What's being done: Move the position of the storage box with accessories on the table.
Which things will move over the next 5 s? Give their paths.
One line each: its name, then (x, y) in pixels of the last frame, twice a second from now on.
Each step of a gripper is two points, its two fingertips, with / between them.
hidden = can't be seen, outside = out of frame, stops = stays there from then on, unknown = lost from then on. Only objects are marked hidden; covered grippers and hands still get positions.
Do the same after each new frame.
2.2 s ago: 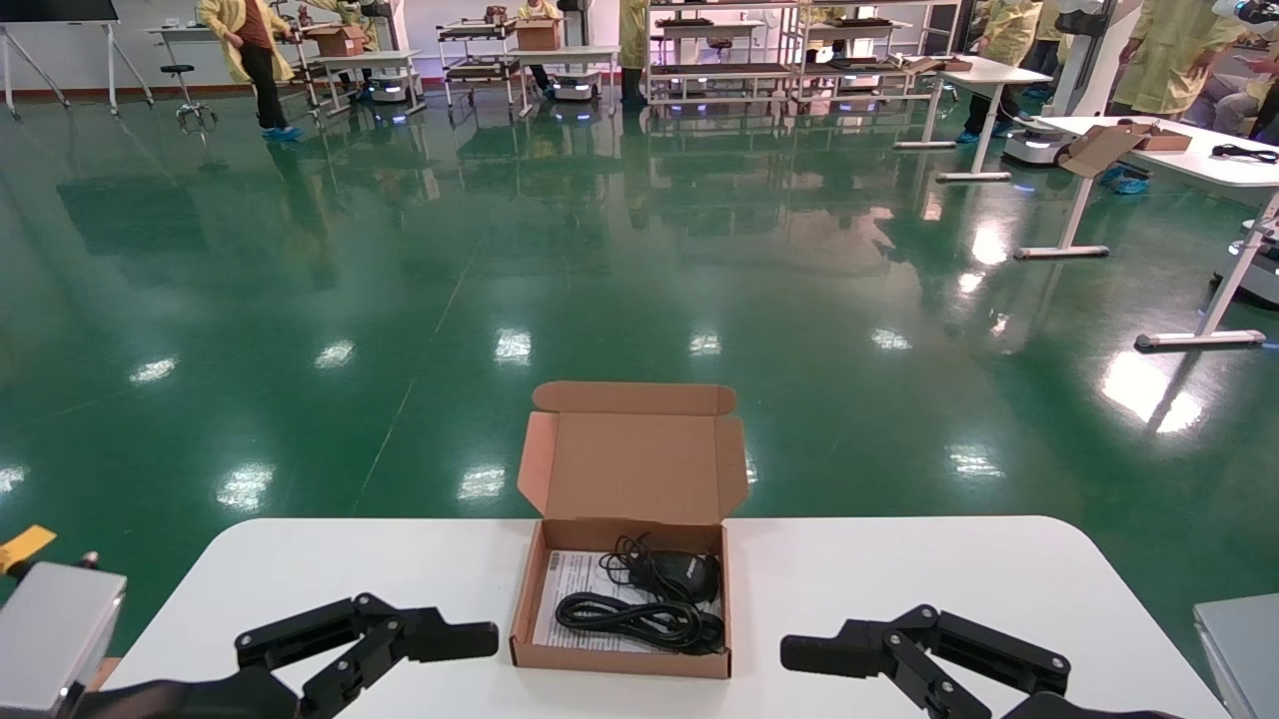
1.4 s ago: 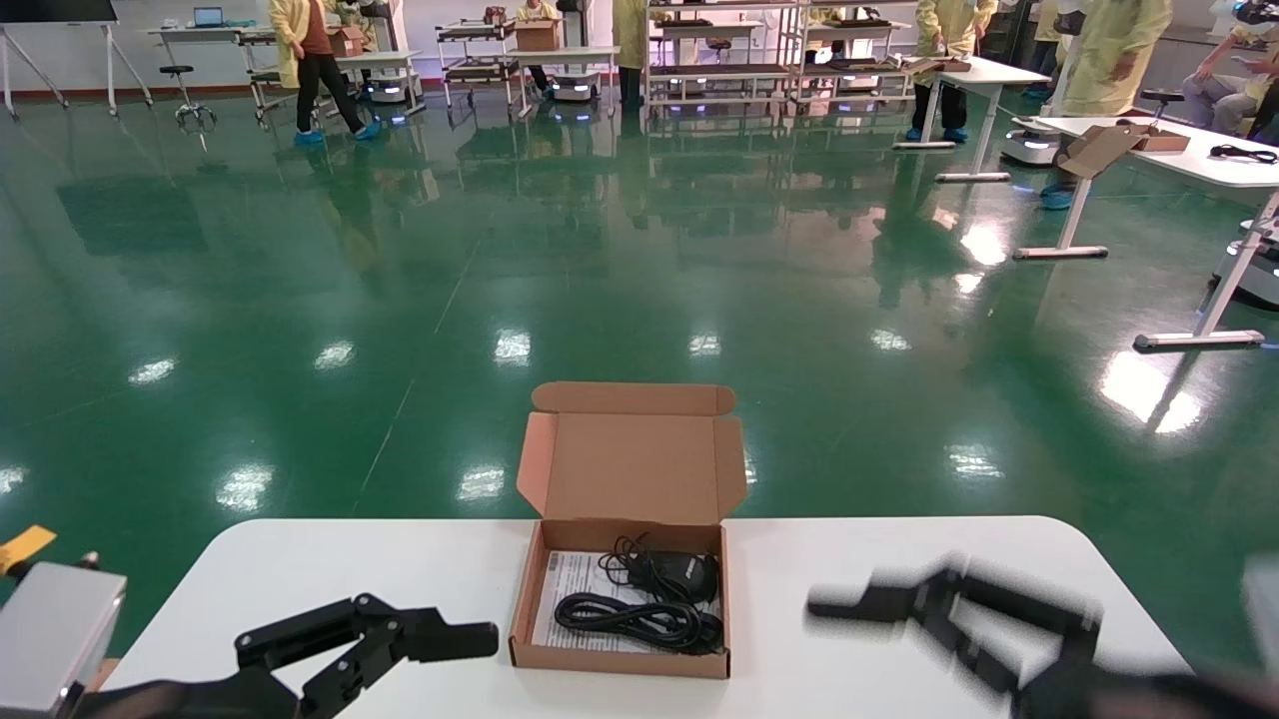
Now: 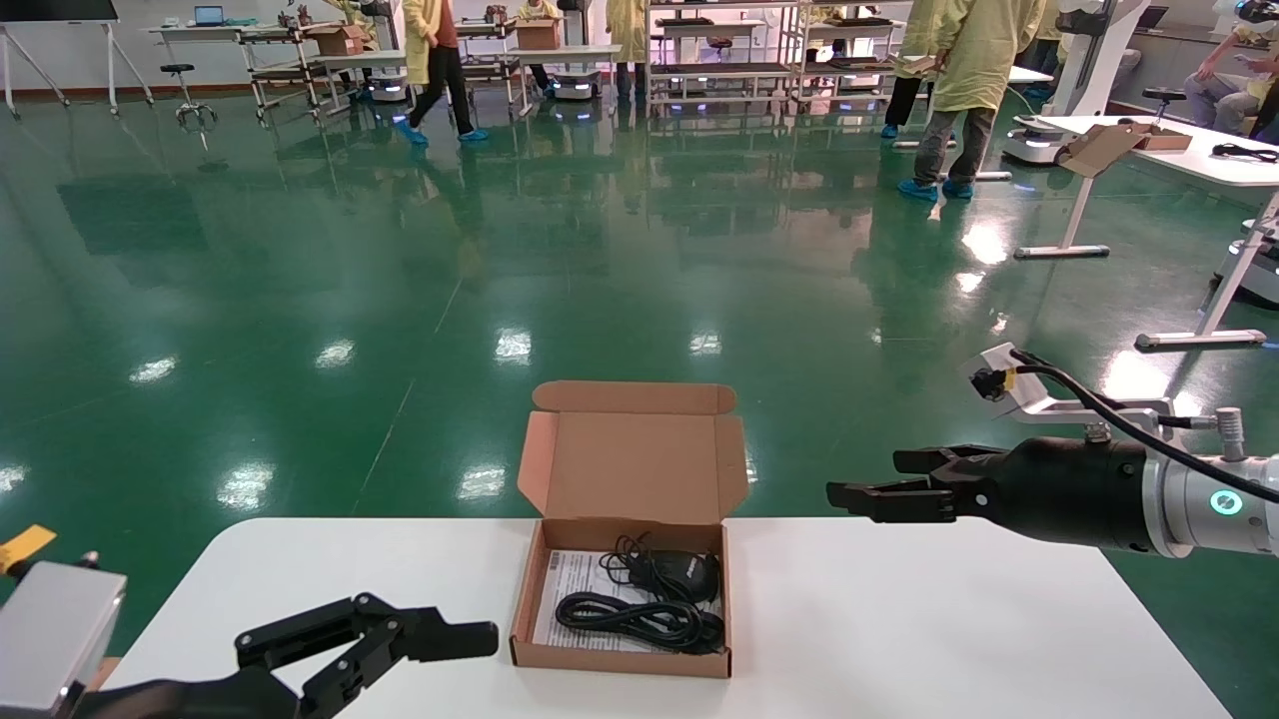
open cardboard box with accessories: (627, 527) (627, 527) (627, 527) (627, 527) (627, 527) (627, 527) (627, 527) (627, 527) (627, 530) (640, 527) (656, 518)
robot's right gripper: (850, 502)/(900, 475) (920, 519)/(977, 521) (795, 514)/(854, 525) (721, 546)/(782, 553) (722, 579)/(785, 586) (725, 603)/(790, 610) (715, 609)/(779, 614) (711, 613)/(772, 617) (723, 613)/(768, 615) (742, 611)/(762, 612) (767, 602)/(772, 603)

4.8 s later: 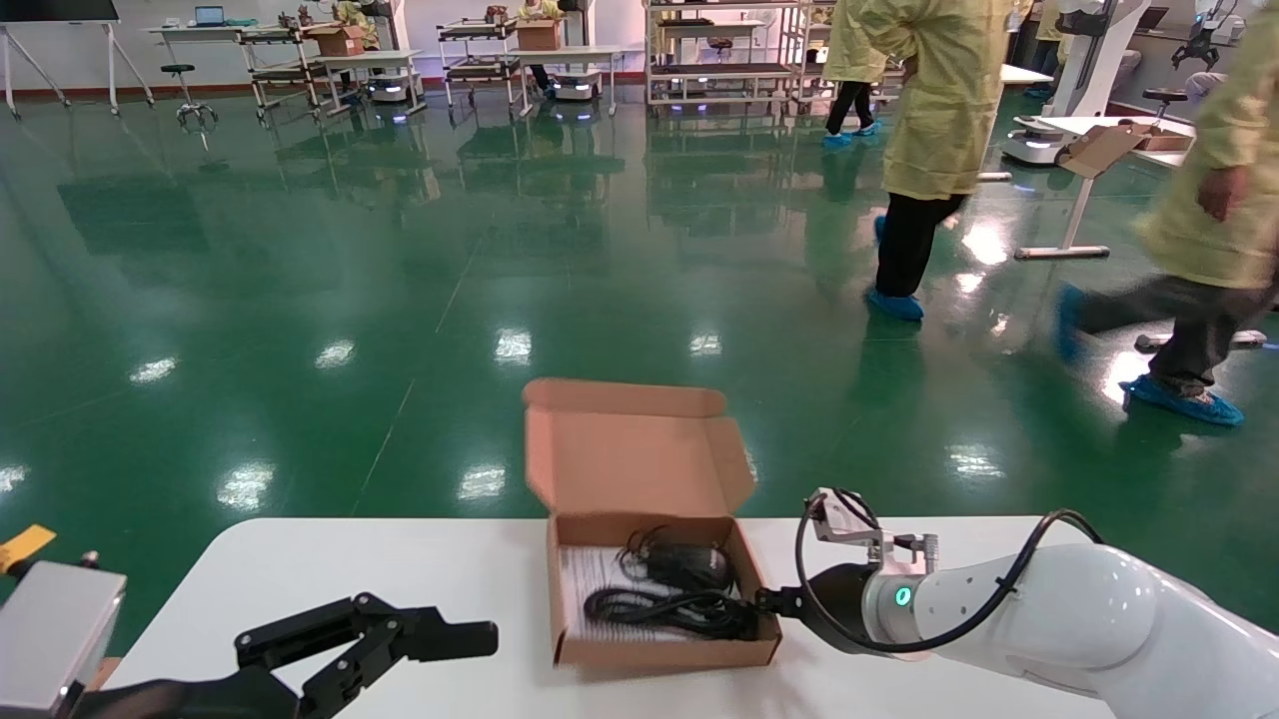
open cardboard box with accessories: (649, 523) (665, 509) (665, 405) (837, 373) (998, 391) (1047, 427) (1056, 493) (1059, 522) (1044, 534) (1047, 551) (1047, 549)
robot's right gripper: (756, 609)/(765, 610) (777, 574)/(781, 575) (809, 485)/(812, 485) (975, 441)/(980, 441) (1148, 445)/(1153, 445) (1192, 501)/(1197, 501) (1207, 581)/(1212, 581) (1207, 612)/(1212, 613) (1199, 620)/(1204, 620) (1208, 614)/(1220, 615) (1217, 585)/(1265, 590)

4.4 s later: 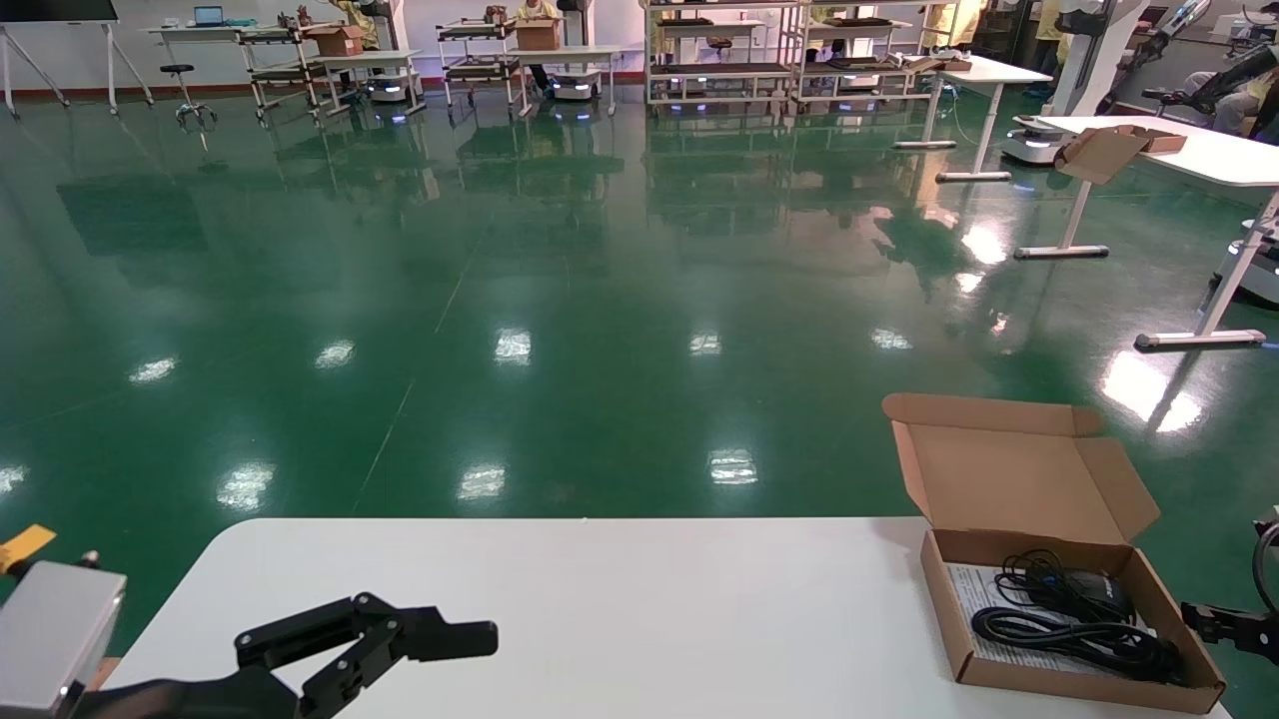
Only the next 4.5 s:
robot's right gripper: (1205, 615)/(1215, 616) (1218, 597)/(1255, 600) (1191, 520)/(1269, 534) (1113, 439)/(1189, 469) (1076, 446)/(1148, 472) (953, 460)/(1009, 470) (865, 497)/(910, 478) (812, 622)/(841, 538) outside/(804, 714) outside

